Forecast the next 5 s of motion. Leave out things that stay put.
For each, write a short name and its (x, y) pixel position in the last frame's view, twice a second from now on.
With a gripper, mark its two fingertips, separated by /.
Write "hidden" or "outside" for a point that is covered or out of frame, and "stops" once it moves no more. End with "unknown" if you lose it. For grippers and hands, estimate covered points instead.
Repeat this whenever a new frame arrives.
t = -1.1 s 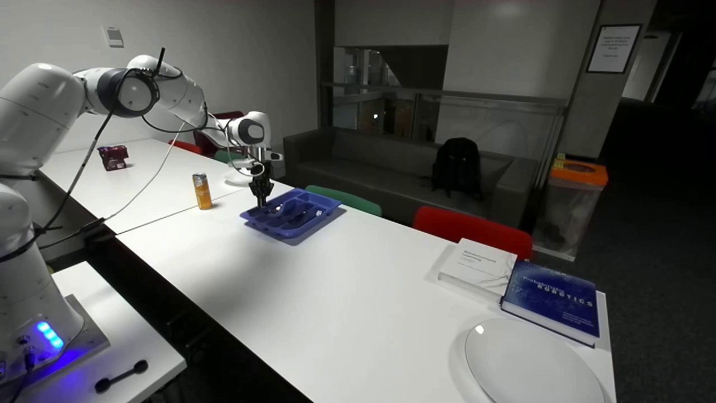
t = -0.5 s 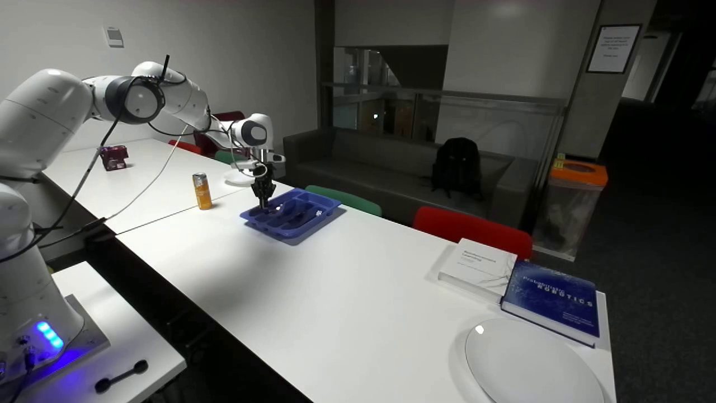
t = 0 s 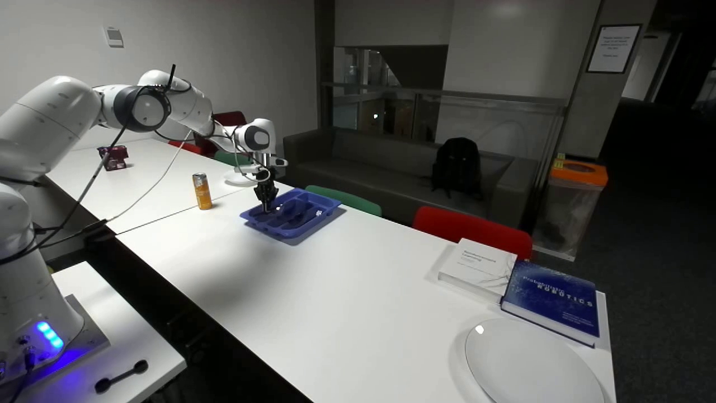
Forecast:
gripper: (268, 212)/(267, 212) (271, 209)/(269, 209) (272, 210)/(270, 210) (273, 210)/(271, 210) (274, 210)/(273, 210) (274, 210)/(273, 210) (274, 213)/(272, 213) (277, 214)/(270, 213) (280, 211)/(266, 210) (280, 194)/(266, 193) (274, 174)/(261, 171)

